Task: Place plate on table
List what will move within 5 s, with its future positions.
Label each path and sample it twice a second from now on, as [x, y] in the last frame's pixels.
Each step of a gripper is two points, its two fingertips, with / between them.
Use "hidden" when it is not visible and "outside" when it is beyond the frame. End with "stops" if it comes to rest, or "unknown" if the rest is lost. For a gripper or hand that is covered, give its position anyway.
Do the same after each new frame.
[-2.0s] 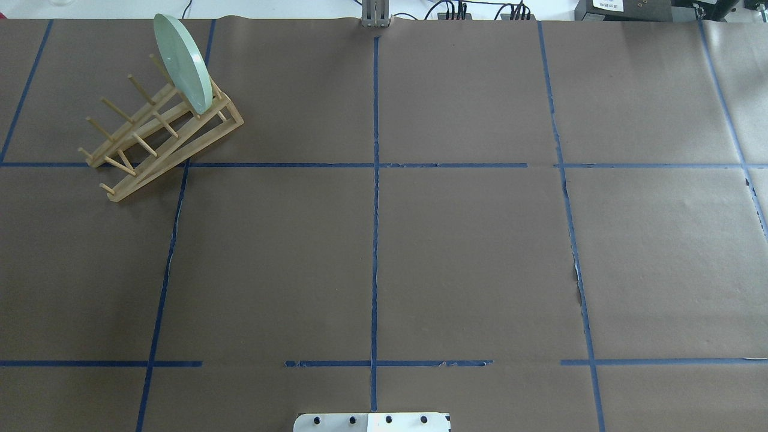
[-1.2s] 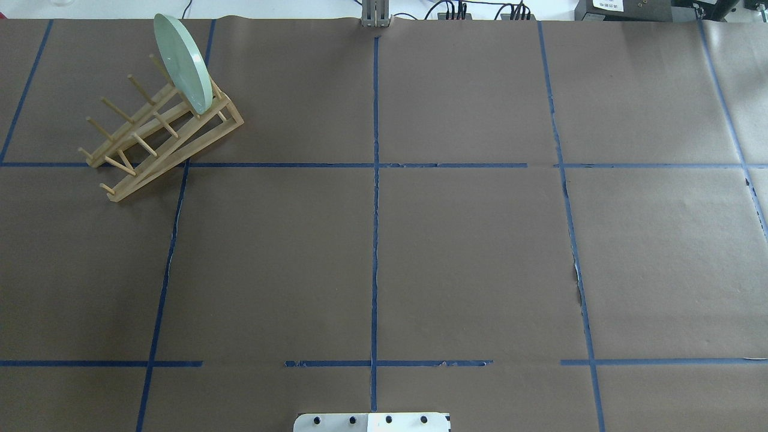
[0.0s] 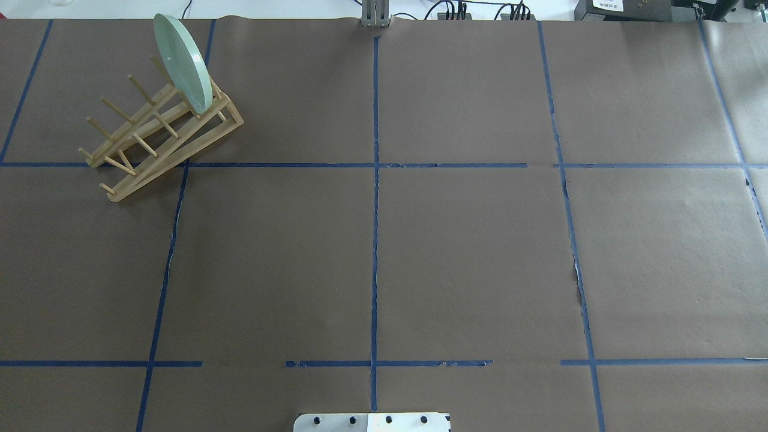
pale green plate: [184, 64] [184, 64] [184, 64] [184, 64] [184, 64] [184, 64] [184, 64] [184, 64] [182, 51] [179, 23] [194, 47]
black robot gripper: outside outside outside outside [156, 8]/[151, 42] [163, 9]/[159, 37] [171, 10]/[167, 32] [177, 12]/[173, 28] [178, 13]/[174, 25] outside outside

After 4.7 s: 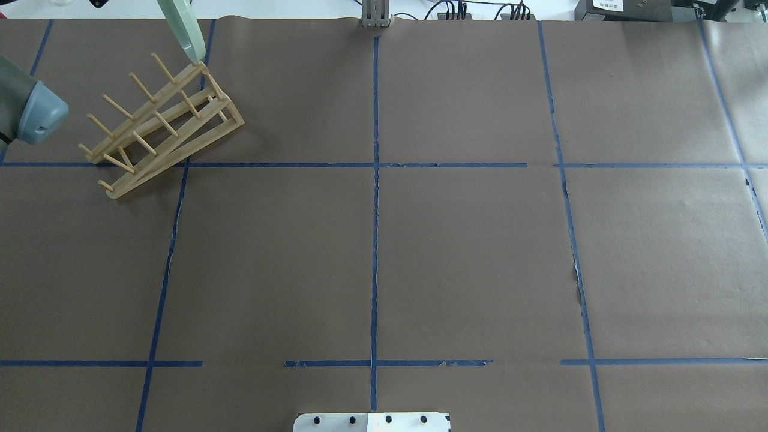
pale green plate: [178, 11] [207, 76] [237, 140] [266, 204] [275, 246] [279, 264] stops
black robot gripper: outside outside outside [280, 161]/[272, 169] [300, 210]/[292, 218] [291, 185]/[262, 196] [186, 87]/[124, 94] outside outside outside outside

